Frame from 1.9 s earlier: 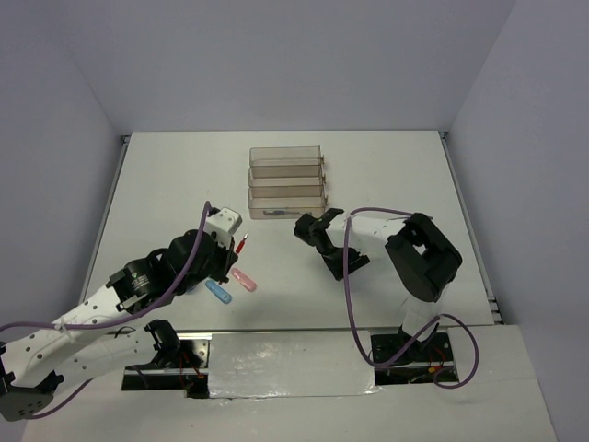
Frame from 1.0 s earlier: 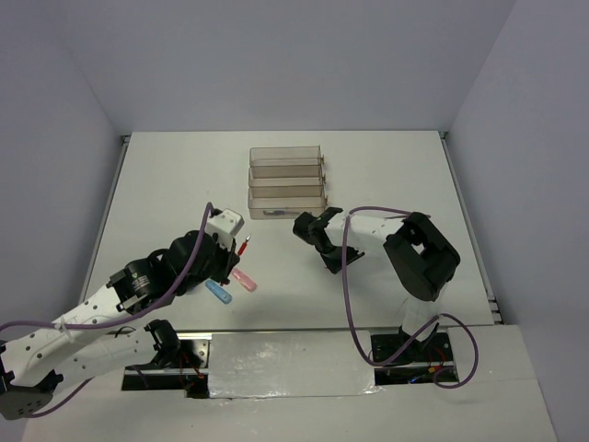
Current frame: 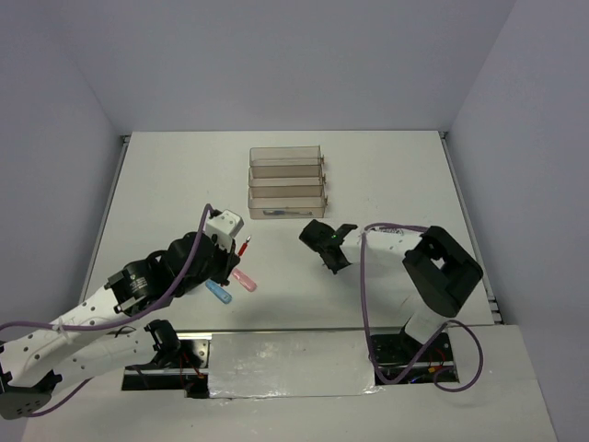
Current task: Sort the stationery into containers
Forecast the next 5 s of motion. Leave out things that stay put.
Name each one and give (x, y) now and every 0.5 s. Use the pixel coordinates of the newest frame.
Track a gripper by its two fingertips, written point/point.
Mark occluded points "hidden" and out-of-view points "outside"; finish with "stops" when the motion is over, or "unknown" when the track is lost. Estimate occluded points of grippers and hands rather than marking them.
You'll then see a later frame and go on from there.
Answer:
red pen: (238, 256) (238, 256) (245, 260) (282, 272) (294, 270) (299, 267) (300, 265) stops
red pen cap: hidden (323, 245) (315, 219) (314, 205) (313, 224) (314, 230) stops
robot's left gripper: (238, 258)/(238, 258) (238, 257)/(238, 257) (242, 259)/(242, 259) (290, 273)/(290, 273) (299, 269)/(299, 269) (300, 265)/(300, 265) stops
robot's right gripper: (336, 259)/(336, 259) (331, 241)/(331, 241) (319, 206)/(319, 206) (318, 199)/(318, 199) (314, 227)/(314, 227) (321, 222)/(321, 222) (317, 223)/(317, 223) (315, 226)/(315, 226) (315, 222)/(315, 222) stops

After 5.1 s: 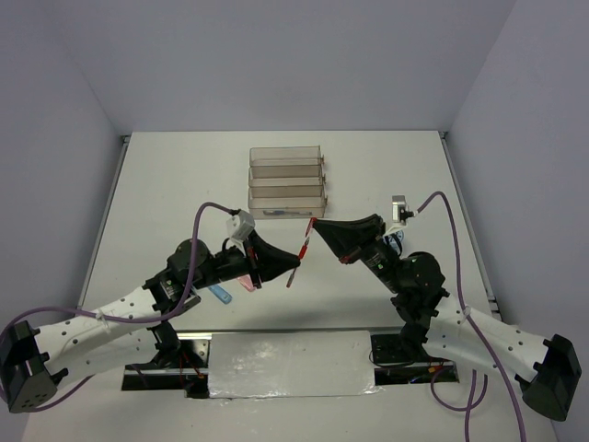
red pen cap: (310, 228) (308, 227) (307, 228) (307, 230) (306, 232) (304, 235) (303, 237) (301, 237) stops
robot's right gripper: (316, 220)/(316, 220) (314, 219)/(314, 219) (313, 219)/(313, 219) (312, 220)/(312, 220) (312, 225)/(312, 225) (308, 230)/(308, 230) (307, 231)/(307, 231) (304, 232)/(304, 232) (301, 238)/(301, 237) (302, 245)/(304, 237) (291, 236)/(303, 216)

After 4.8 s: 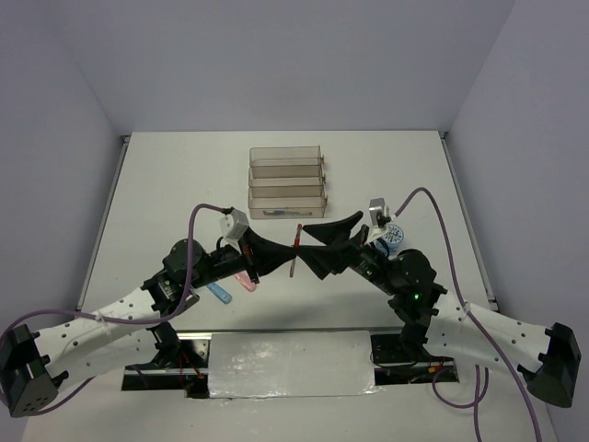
red pen: (295, 251) (296, 255) (296, 256) (296, 257) (296, 258) (297, 257) (298, 258) (300, 262) (307, 279) (315, 271) (315, 261)
robot's left gripper: (295, 252)/(295, 252) (295, 256)/(295, 256) (295, 257)/(295, 257) (295, 257)/(295, 257) (295, 258)/(295, 258) (296, 258)/(296, 258) (297, 258)/(297, 258) (298, 259)/(298, 259) (298, 239)/(298, 239) (285, 231)/(292, 248) (297, 246)/(305, 273)
robot's right gripper: (294, 245)/(304, 226) (277, 236)/(290, 216) (279, 234)/(287, 222) (284, 227)/(287, 224) (285, 228)/(287, 225) (286, 229)/(288, 226) (286, 228)/(288, 225) (284, 230)/(286, 227) (280, 248)/(282, 246) (293, 233)/(295, 232) (300, 219)/(302, 217)

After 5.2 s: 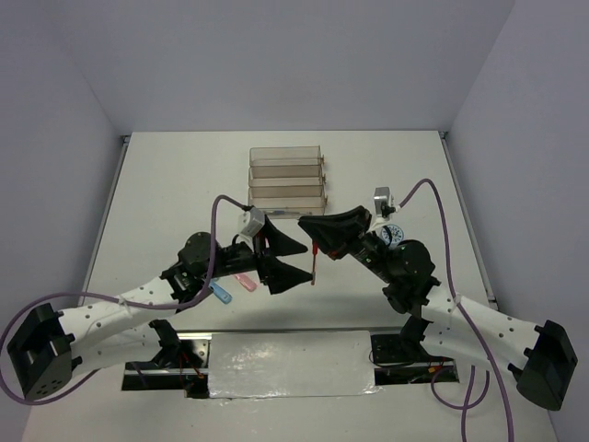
red pen: (314, 258) (313, 255) (312, 254) (311, 262) (307, 269) (303, 267) (299, 262) (304, 219) (308, 184) hidden hidden
red pen cap: hidden hidden hidden hidden (317, 253) hidden (306, 246) (314, 205) (319, 171) hidden hidden
robot's left gripper: (307, 249)/(312, 275) (312, 254)/(314, 270) (316, 258)/(316, 258) (315, 264)/(315, 264) (308, 269)/(308, 269) (307, 267)/(307, 267) (299, 264)/(299, 264) (303, 246)/(303, 246) (299, 182)/(299, 182) (285, 191)/(285, 191) (281, 189)/(282, 193)
robot's right gripper: (301, 219)/(302, 216) (298, 218)/(299, 215) (299, 217)/(300, 214) (300, 227)/(300, 224) (305, 236)/(306, 233) (298, 232)/(299, 230) (293, 233)/(294, 230) (331, 192)/(346, 172) (369, 214)/(392, 198) (374, 233)/(398, 216) (369, 231)/(394, 215)

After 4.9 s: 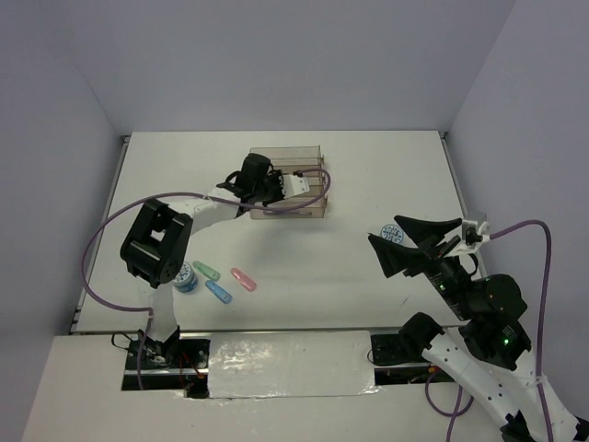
blue round tub: (390, 239) (390, 239) (390, 239) (390, 239) (380, 227) (346, 190) (304, 147) (304, 149) (304, 159) stops
robot's left gripper: (281, 189)/(282, 192) (282, 185)/(284, 193) (260, 121)/(286, 137) (180, 198)/(214, 198) (185, 233)/(218, 236) (177, 227)/(210, 229) (170, 226)/(204, 226) (173, 226)/(207, 226) (171, 226)/(206, 226) (152, 246)/(185, 231) (160, 272)/(187, 251)
robot's right gripper: (371, 232)/(395, 215) (368, 232)/(393, 215) (359, 209)/(391, 214) (377, 225)/(406, 236) (380, 230)/(401, 237) (337, 176)/(358, 179) (297, 142)/(317, 140) (296, 146)/(316, 143) (291, 142)/(318, 138) (299, 157)/(328, 152) (296, 199)/(323, 191)

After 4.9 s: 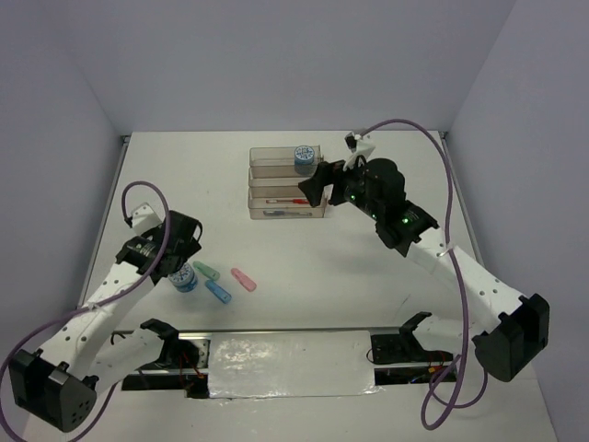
blue round tub: (182, 276) (182, 276) (181, 277) (189, 208) (236, 177) (284, 147) hidden (268, 157) stops
robot's left gripper: (158, 267)/(185, 246) (164, 285)/(189, 263) (165, 284)/(184, 266) (179, 205)/(200, 192) (247, 126)/(266, 124) (271, 140)/(290, 144) (263, 141)/(283, 145) (254, 148)/(279, 154) (217, 115)/(246, 105) (117, 218)/(150, 197) (126, 234)/(159, 216)
robot's right gripper: (300, 183)/(328, 175) (294, 205)/(320, 196) (293, 208)/(318, 199) (307, 198)/(336, 195) (327, 207)/(355, 208) (324, 216)/(352, 215) (323, 221)/(350, 219) (322, 221)/(349, 218) (299, 225)/(326, 219) (231, 265)/(253, 246) (241, 282)/(253, 269)

